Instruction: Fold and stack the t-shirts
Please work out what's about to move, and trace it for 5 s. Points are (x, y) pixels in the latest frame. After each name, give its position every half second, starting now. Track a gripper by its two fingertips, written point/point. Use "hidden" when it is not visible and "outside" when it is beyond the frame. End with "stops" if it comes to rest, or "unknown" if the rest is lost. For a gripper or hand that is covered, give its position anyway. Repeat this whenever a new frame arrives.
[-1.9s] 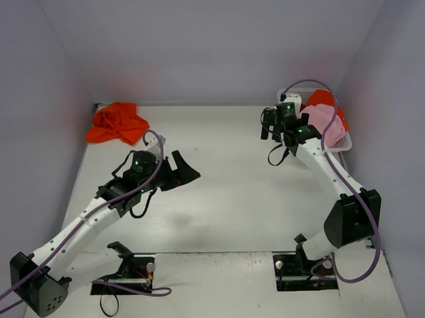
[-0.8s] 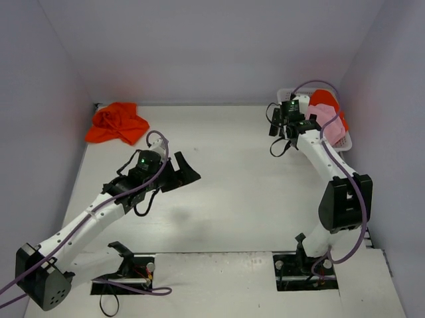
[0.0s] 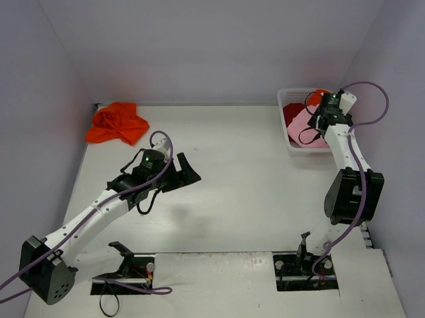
pink t-shirt: (317, 126) (317, 126) (316, 126) (315, 110) (307, 122) (296, 137) (281, 136) (268, 135) (265, 138) (262, 141) (259, 143)
left gripper: (181, 154)/(201, 178) (183, 153)/(203, 178) (187, 153)/(205, 179) (187, 153)/(206, 178) (179, 153)/(202, 177) (180, 154)/(205, 178) (201, 154)/(225, 180) (220, 155)/(243, 182) (220, 155)/(241, 180) (219, 155)/(238, 177) (219, 155)/(236, 175)
right gripper: (315, 115)/(347, 122) (322, 120)/(348, 126) (324, 120)/(335, 123) (328, 98)/(331, 98) (323, 80)/(326, 78) (308, 82)/(311, 79) (293, 91)/(295, 88) (278, 99)/(280, 97) (276, 102)/(278, 100) (274, 105)/(276, 103) (272, 109)/(274, 107)

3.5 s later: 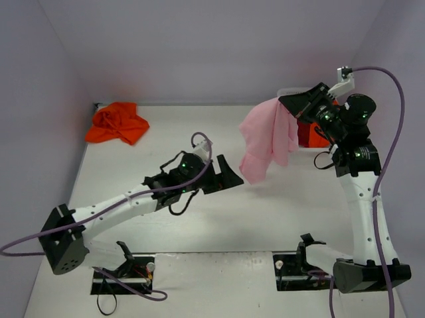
pink t-shirt: (268, 135) (265, 138) (263, 140) (260, 143) (257, 145) (254, 148) (251, 151) (248, 153) (245, 156) (242, 158) (239, 161)
left gripper: (220, 155)/(244, 182) (220, 155)/(241, 180) (219, 155)/(239, 178) (219, 155)/(236, 175) (218, 156)/(234, 173) (217, 156)/(231, 171) (217, 156)/(229, 169) (216, 156)/(226, 166) (216, 156)/(224, 164) (215, 156)/(221, 162) (214, 156)/(219, 160)
right gripper: (278, 99)/(280, 97) (276, 102)/(278, 100) (274, 105)/(276, 103) (272, 108)/(274, 106) (270, 112)/(272, 109) (268, 115)/(270, 113) (266, 118)/(268, 116) (265, 121)/(267, 119) (263, 125)/(265, 122) (261, 128)/(263, 125) (259, 131)/(261, 129)

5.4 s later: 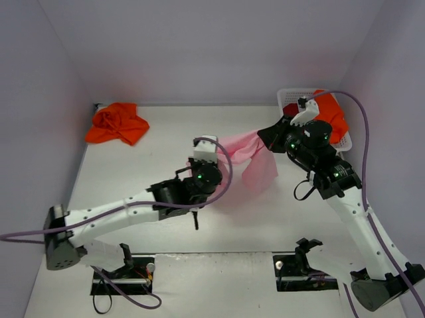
pink t-shirt: (237, 163) (234, 164) (231, 166) (228, 167) (225, 168) (222, 170) (219, 171) (216, 172) (214, 174) (211, 175) (208, 176)
left gripper: (214, 156)/(216, 158) (208, 155)/(211, 156) (202, 153)/(205, 154) (196, 151)/(199, 153) (190, 150)/(193, 151) (184, 148)/(187, 150) (179, 146)/(181, 148) (173, 144)/(175, 147) (167, 143)/(169, 145) (161, 141)/(164, 143) (155, 139)/(158, 142)
right gripper: (257, 134)/(259, 131) (255, 138)/(257, 135) (254, 142)/(256, 139) (252, 145)/(254, 143) (251, 149)/(253, 147) (249, 153)/(251, 151) (248, 157)/(250, 155) (246, 161)/(248, 159) (245, 165)/(247, 162) (243, 168)/(245, 166) (242, 172)/(244, 170)

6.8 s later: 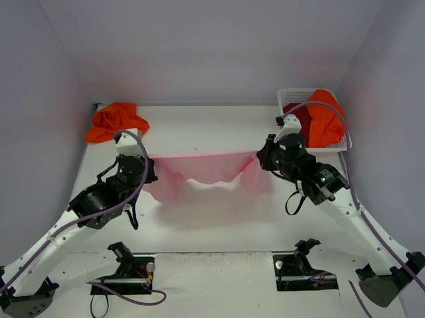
pink t-shirt: (205, 172) (206, 173) (206, 173) (205, 171) (199, 173) (195, 176) (195, 176) (195, 176) (195, 176) (198, 174) (201, 171)
left gripper: (147, 156)/(150, 158) (152, 155)/(155, 157) (155, 151)/(158, 154) (155, 146)/(158, 150) (151, 133)/(161, 147) (146, 121)/(163, 145) (139, 122)/(158, 144) (131, 123)/(153, 143) (124, 123)/(147, 142) (129, 127)/(154, 145) (134, 132)/(160, 148)
right gripper: (256, 155)/(258, 152) (258, 157)/(260, 155) (262, 157)/(264, 157) (267, 154)/(271, 158) (259, 144)/(279, 147) (245, 138)/(278, 139) (224, 148)/(255, 145) (202, 158)/(232, 152) (180, 168)/(209, 158) (185, 161)/(212, 152) (190, 154)/(214, 146)

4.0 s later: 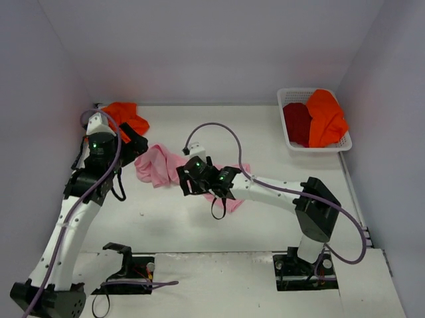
pink t-shirt: (195, 176) (198, 174) (201, 171) (204, 169) (207, 166) (210, 164) (214, 162) (217, 159) (220, 157) (223, 154) (226, 152)
left gripper: (124, 123)/(147, 142) (129, 127)/(154, 145) (134, 132)/(160, 148) (139, 136)/(167, 151) (145, 140)/(173, 154) (150, 144)/(180, 157) (155, 148)/(186, 160) (160, 152)/(192, 163) (165, 156)/(199, 165) (170, 161)/(205, 168) (175, 165)/(212, 171)
right gripper: (180, 168)/(209, 158) (185, 161)/(212, 152) (190, 154)/(214, 146) (194, 148)/(217, 140) (199, 141)/(219, 133) (204, 134)/(221, 127) (209, 127)/(224, 121) (214, 120)/(226, 115) (219, 113)/(229, 109) (224, 106)/(231, 103) (228, 99)/(234, 97)

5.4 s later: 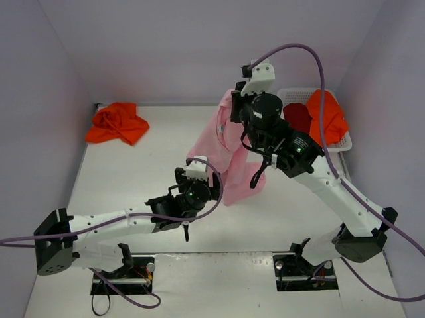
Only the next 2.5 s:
pink t-shirt: (229, 150) (229, 148) (229, 146) (231, 147) (242, 150) (250, 152)
left gripper: (179, 168)/(217, 174) (195, 171)/(231, 178) (210, 173)/(243, 182) (220, 172)/(231, 175) (192, 161)/(196, 162) (163, 152)/(167, 152)
right gripper: (232, 93)/(236, 92) (237, 91)/(241, 90) (242, 90)/(245, 88) (246, 94)/(249, 92) (261, 96)/(265, 94) (274, 97)/(278, 95)

